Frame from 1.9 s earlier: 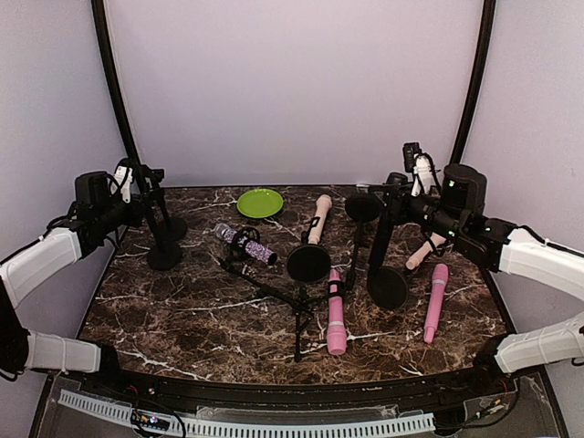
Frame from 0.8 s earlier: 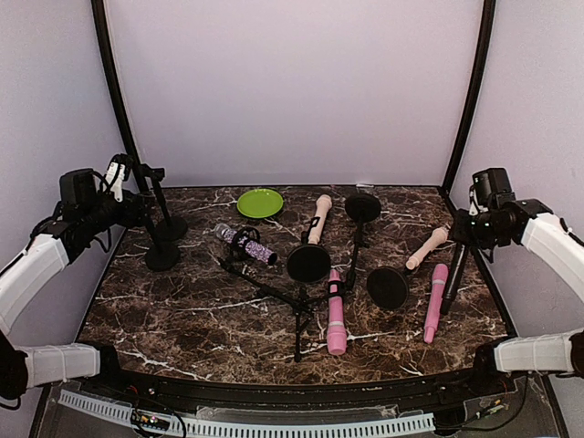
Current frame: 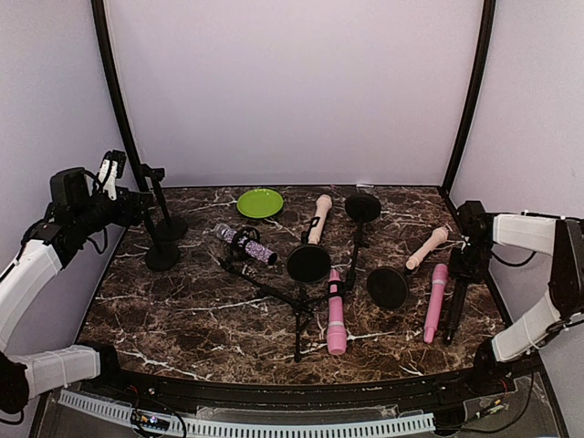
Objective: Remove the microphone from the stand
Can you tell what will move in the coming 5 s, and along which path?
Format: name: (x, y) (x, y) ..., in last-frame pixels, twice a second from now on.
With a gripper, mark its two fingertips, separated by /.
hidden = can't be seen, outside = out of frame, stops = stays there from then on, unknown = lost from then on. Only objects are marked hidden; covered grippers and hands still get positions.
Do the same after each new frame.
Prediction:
black microphone: (457, 301) (451, 300) (446, 299) (441, 298) stops
pink microphone: (435, 302) (430, 301) (425, 300) stops
beige microphone: (319, 219) (319, 219) (319, 219) (319, 219) (319, 219) (319, 219) (319, 219) (319, 219) (318, 216) (320, 192) (324, 163)
black round-base microphone stand: (308, 255) (308, 255) (308, 255) (308, 255) (308, 255) (308, 255) (308, 255) (308, 255) (309, 254) (302, 237) (297, 216)
robot's left gripper: (128, 191)/(152, 196) (126, 190)/(150, 195) (126, 190)/(150, 195) (125, 189)/(150, 195) (142, 190)/(165, 199) (145, 191)/(168, 200) (144, 190)/(167, 199) (144, 190)/(167, 199) (144, 191)/(168, 200) (163, 192)/(181, 198) (218, 194)/(232, 201)
robot's right gripper: (455, 276)/(468, 279) (449, 278)/(463, 283) (445, 273)/(461, 281) (448, 258)/(467, 270) (435, 217)/(456, 230) (327, 200)/(351, 207) (309, 211)/(332, 217) (311, 220)/(329, 226) (310, 217)/(321, 223) (310, 190)/(320, 195) (312, 171)/(322, 174)

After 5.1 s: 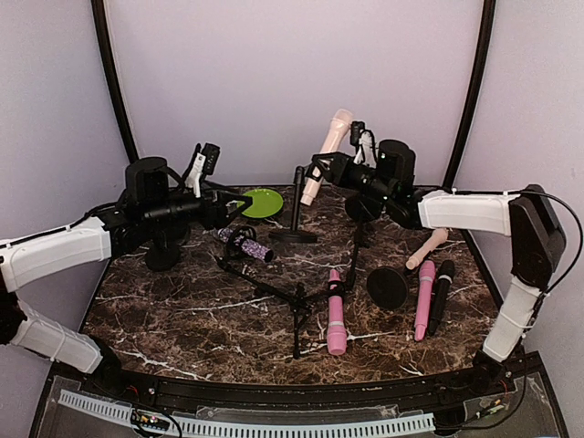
beige microphone: (326, 156) (325, 139) (318, 148) (315, 149) (302, 158) (286, 174) (281, 183) (282, 185) (285, 188) stops
black round-base microphone stand: (297, 211) (297, 207) (293, 219) (291, 222) (271, 231) (250, 243) (245, 248) (246, 251) stops
robot's left gripper: (238, 193)/(251, 201) (284, 202)/(297, 213) (294, 208)/(302, 214) (296, 211)/(300, 214) (277, 224)/(281, 227) (249, 234)/(253, 238) (251, 241)/(255, 245) (250, 243)/(255, 247) (255, 248)/(258, 253) (258, 250)/(261, 255) (253, 245)/(257, 250)
robot's right gripper: (314, 158)/(323, 161) (313, 141)/(322, 142) (305, 151)/(314, 152) (302, 152)/(311, 151) (291, 149)/(306, 146) (272, 156)/(287, 155) (264, 154)/(272, 153) (263, 157)/(272, 155) (263, 164)/(269, 159) (266, 164)/(272, 159) (269, 159)/(278, 158)

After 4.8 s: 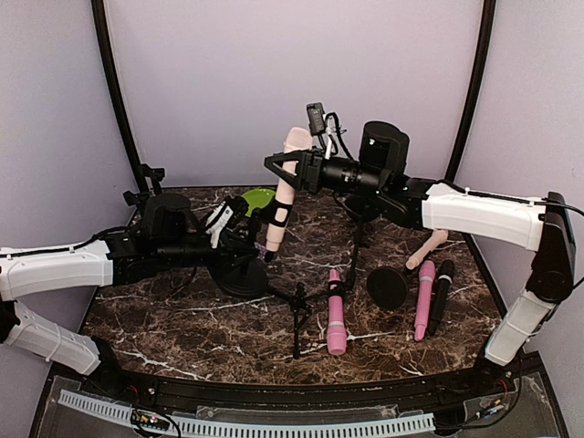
beige microphone: (287, 188) (286, 187) (288, 187) (290, 186) (290, 186) (291, 186) (294, 184) (296, 178) stops
robot's left gripper: (254, 247)/(258, 252) (253, 245)/(256, 250) (256, 248)/(259, 253) (259, 250)/(261, 255) (255, 247)/(259, 253) (253, 245)/(257, 250) (255, 242)/(258, 247) (256, 239)/(260, 245) (254, 238)/(258, 243) stops
robot's right gripper: (268, 161)/(276, 158) (268, 160)/(278, 158) (271, 163)/(277, 160) (271, 164)/(274, 160) (271, 160)/(278, 159) (275, 157)/(285, 159) (279, 155)/(286, 155) (281, 150)/(287, 148) (283, 149)/(291, 150) (288, 149)/(298, 153) (287, 146)/(297, 149)

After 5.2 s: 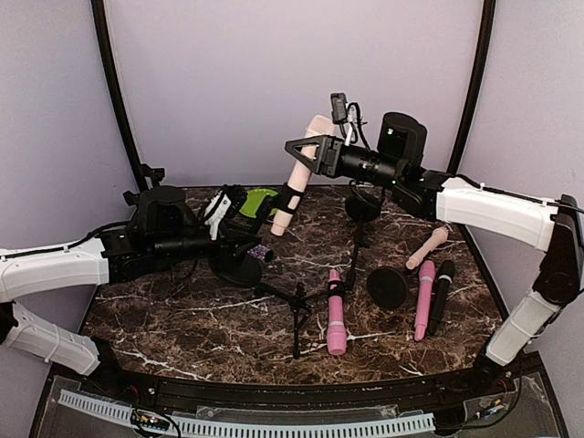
beige microphone: (300, 174) (303, 174) (304, 175) (305, 175) (307, 173) (310, 173) (313, 173) (315, 171) (317, 170) (320, 166) (321, 163)
robot's right gripper: (288, 146)/(295, 146) (292, 143)/(298, 142) (294, 146)/(302, 148) (295, 146)/(304, 149) (298, 145)/(303, 145) (302, 145)/(308, 145) (307, 143)/(314, 147) (312, 143)/(319, 148) (313, 142)/(320, 146) (314, 139)/(319, 140) (316, 137)/(319, 136)

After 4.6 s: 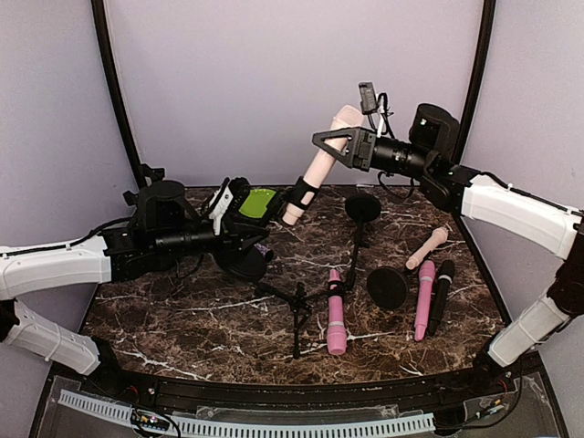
beige microphone: (320, 164) (322, 163) (323, 161) (327, 163) (331, 162) (336, 160) (374, 162) (413, 165) (460, 250) (467, 293) (455, 304)
black round-base microphone stand: (255, 237) (256, 237) (258, 236) (259, 237) (260, 237) (260, 236) (241, 227) (222, 217) (207, 206) stops
robot's left gripper: (263, 225)/(266, 231) (263, 226)/(267, 231) (264, 225)/(267, 231) (266, 227)/(269, 232) (267, 225)/(271, 230) (267, 225)/(271, 231) (260, 242)/(263, 248) (225, 208)/(229, 212) (210, 194)/(214, 197) stops
robot's right gripper: (315, 137)/(319, 137) (317, 137)/(319, 136) (319, 135)/(320, 133) (321, 136)/(326, 137) (329, 132)/(336, 136) (334, 130)/(341, 135) (373, 97)/(381, 103) (409, 140)/(423, 147) (462, 230)/(477, 236) (466, 273)/(480, 278) (452, 286)/(464, 293)

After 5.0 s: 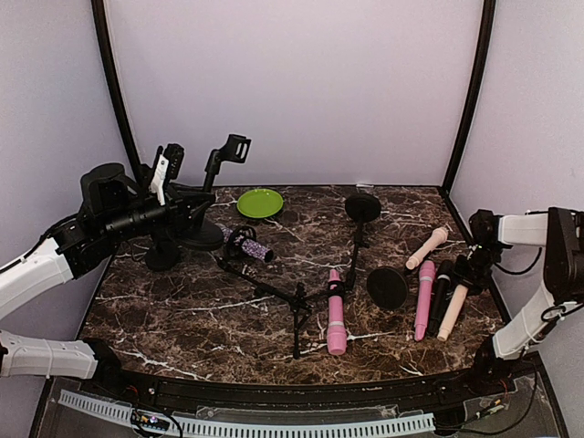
black round-base microphone stand: (206, 205) (205, 208) (204, 211) (197, 220) (163, 252) (152, 260) (167, 256) (182, 244) (195, 254) (197, 257) (198, 259)
robot's left gripper: (210, 193)/(214, 197) (210, 193)/(214, 196) (209, 193)/(213, 196) (199, 212)/(204, 214) (161, 250)/(166, 249) (148, 259)/(153, 258) (167, 251)/(172, 252) (185, 232)/(187, 235) (202, 244)/(203, 247) stops
robot's right gripper: (451, 286)/(464, 293) (447, 277)/(462, 287) (449, 266)/(465, 279) (457, 229)/(472, 245) (451, 208)/(464, 224) (451, 200)/(463, 215) (390, 187)/(405, 196) (257, 182)/(266, 180) (230, 189)/(232, 188) (227, 193)/(231, 190) (228, 197)/(229, 196)

